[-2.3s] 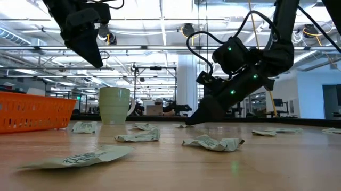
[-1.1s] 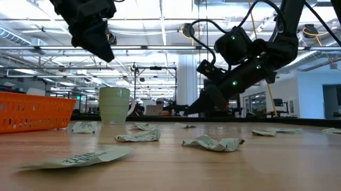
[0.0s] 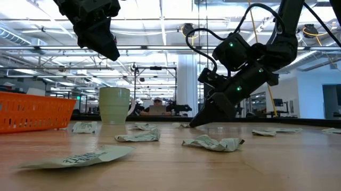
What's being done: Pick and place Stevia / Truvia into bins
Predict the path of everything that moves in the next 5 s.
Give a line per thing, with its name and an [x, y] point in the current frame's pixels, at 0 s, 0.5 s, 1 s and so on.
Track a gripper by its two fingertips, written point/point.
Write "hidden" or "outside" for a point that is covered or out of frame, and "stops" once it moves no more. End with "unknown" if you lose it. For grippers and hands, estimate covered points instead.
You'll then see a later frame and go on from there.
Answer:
crumpled pale green sweetener packet: [182, 125] [177, 110] [172, 95] [166, 85] [158, 85] [151, 84] [146, 84] hidden hidden hidden hidden
robot's left gripper: [117, 59]/[119, 56] [117, 59]/[119, 56] [136, 53]/[136, 52] [159, 72]/[159, 75] [166, 73]/[166, 75] [169, 70]/[169, 70] [123, 73]/[123, 73] [32, 88]/[32, 88] [40, 93]/[43, 94] [112, 73]/[114, 72] [138, 105]/[140, 107]
robot's right gripper: [196, 126]/[197, 125] [192, 120]/[192, 120] [181, 93]/[181, 93] [179, 89]/[179, 89] [177, 80]/[177, 80] [176, 77]/[176, 78] [179, 88]/[180, 91] [180, 90]/[181, 92] [180, 90]/[181, 92] [179, 87]/[179, 89] [179, 87]/[179, 89]

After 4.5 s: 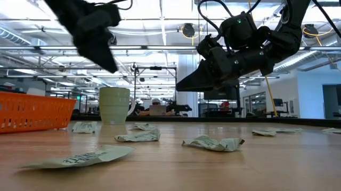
crumpled pale green sweetener packet: [143, 125] [143, 125] [143, 125] [143, 125] [145, 125] [145, 124] [137, 112] [83, 79] [4, 77] hidden hidden
robot's left gripper: [116, 72]/[118, 71] [140, 107]/[142, 109] [146, 108]/[145, 112] [144, 117]/[141, 121] [147, 121]/[144, 123] [144, 124]/[143, 126] [146, 113]/[146, 113] [76, 70]/[76, 70] outside outside [12, 98]/[9, 98]

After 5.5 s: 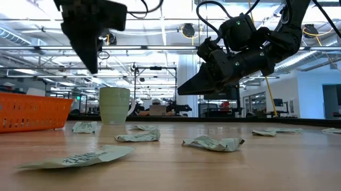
crumpled pale green sweetener packet: [85, 127] [85, 127] [85, 127] [85, 127] [85, 127] [85, 127] [85, 127] [77, 122] [56, 107] [36, 93] hidden
robot's left gripper: [93, 74]/[92, 72] [87, 103]/[84, 100] [95, 108]/[92, 107] [96, 108]/[93, 107] [95, 108]/[94, 106] [100, 109]/[100, 108] [97, 110]/[96, 108] [92, 127]/[87, 127] [88, 125]/[87, 125] [43, 75]/[43, 75] [16, 101]/[16, 102]
robot's right gripper: [180, 90]/[181, 92] [180, 90]/[181, 92] [180, 88]/[180, 90] [180, 88]/[180, 90] [179, 87]/[179, 89] [177, 82]/[177, 83] [179, 87]/[179, 90] stops

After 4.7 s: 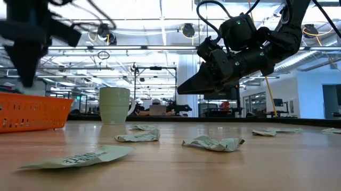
crumpled pale green sweetener packet: [143, 128] [143, 128] [143, 128] [143, 128] [143, 128] [144, 129] [140, 115] [93, 95] [29, 81] hidden hidden
robot's left gripper: [27, 85]/[27, 85] [21, 101]/[20, 102] [28, 97]/[23, 99] [113, 71]/[109, 71] [137, 119]/[132, 124] [136, 128]/[132, 131] [128, 138]/[128, 138] [96, 88]/[96, 88] [6, 87]/[6, 87] [7, 100]/[6, 101] [82, 65]/[80, 60]
robot's right gripper: [180, 90]/[180, 92] [180, 89]/[180, 91] [180, 89]/[180, 91] [181, 90]/[181, 92] [182, 93]/[182, 95] [184, 99]/[185, 100] [184, 99]/[185, 100] [185, 100]/[186, 101] [186, 101]/[186, 102] [186, 101]/[186, 102] [182, 93]/[181, 93]

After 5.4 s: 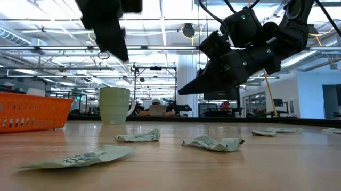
crumpled pale green sweetener packet: [139, 136] [139, 136] [138, 137] [129, 129] [87, 94] [23, 81] hidden hidden hidden hidden hidden
robot's left gripper: [127, 61]/[125, 54] [154, 109]/[150, 102] [156, 132]/[152, 125] [150, 130]/[150, 130] [103, 75]/[103, 75] [28, 83]/[28, 83] [13, 98]/[13, 98] [11, 97]/[11, 96] [79, 62]/[79, 61] [129, 31]/[129, 30] [136, 32]/[136, 31]
robot's right gripper: [183, 92]/[182, 92] [185, 87]/[184, 87] [195, 74]/[194, 75] [196, 69]/[195, 71] [197, 71]/[196, 73] [200, 75]/[199, 77] stops

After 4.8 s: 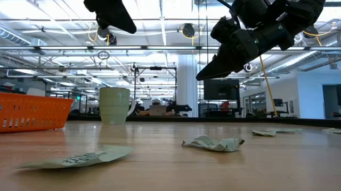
robot's left gripper: [135, 32]/[135, 30] [136, 33]/[136, 31] [136, 34]/[136, 33] [136, 34]/[136, 33] [134, 39]/[134, 38] [128, 49]/[128, 48] [128, 49]/[128, 48] [129, 49]/[128, 48] [129, 49]/[129, 48] [129, 49]/[129, 48] [132, 50]/[132, 49]
robot's right gripper: [200, 75]/[199, 77] [230, 77]/[227, 80] [313, 107]/[311, 107] [335, 108]/[333, 108] [339, 120]/[338, 117] [336, 128]/[335, 124] [331, 128]/[330, 128] [314, 114]/[313, 114] outside outside outside

